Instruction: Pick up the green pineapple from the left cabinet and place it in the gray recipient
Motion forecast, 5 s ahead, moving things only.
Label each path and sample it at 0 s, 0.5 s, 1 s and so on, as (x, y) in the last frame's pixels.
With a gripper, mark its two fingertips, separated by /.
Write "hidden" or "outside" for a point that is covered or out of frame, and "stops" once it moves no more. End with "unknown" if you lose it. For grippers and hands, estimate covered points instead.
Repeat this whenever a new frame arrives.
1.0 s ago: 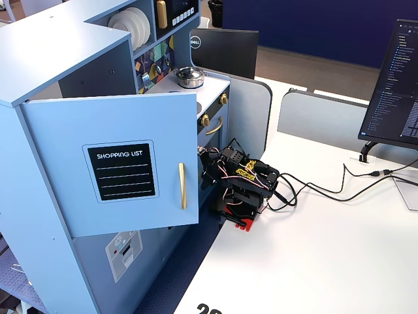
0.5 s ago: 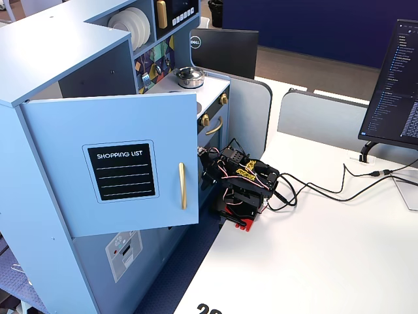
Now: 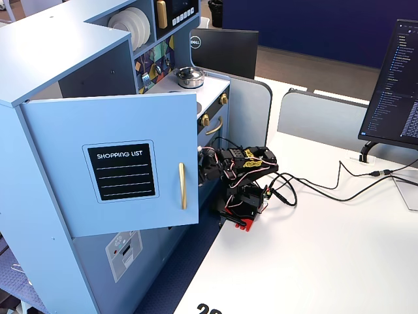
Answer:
green toy pineapple: hidden hidden hidden hidden hidden hidden hidden (190, 107) (180, 89) (149, 97) hidden
black robot gripper: (185, 190)/(183, 186) (169, 172)/(168, 162) (156, 176)/(155, 160) (149, 183)/(148, 167) (141, 184)/(140, 168) (135, 182)/(134, 171) (156, 173)/(155, 162) (178, 138)/(180, 129) (174, 97)/(180, 92) (145, 106)/(150, 99) (141, 115)/(150, 100)

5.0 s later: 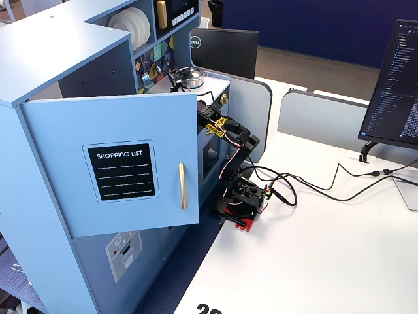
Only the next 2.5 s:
black robot gripper: (141, 115)/(150, 100) (158, 117)/(164, 107) (194, 158)/(192, 152) (201, 190)/(199, 186) stops

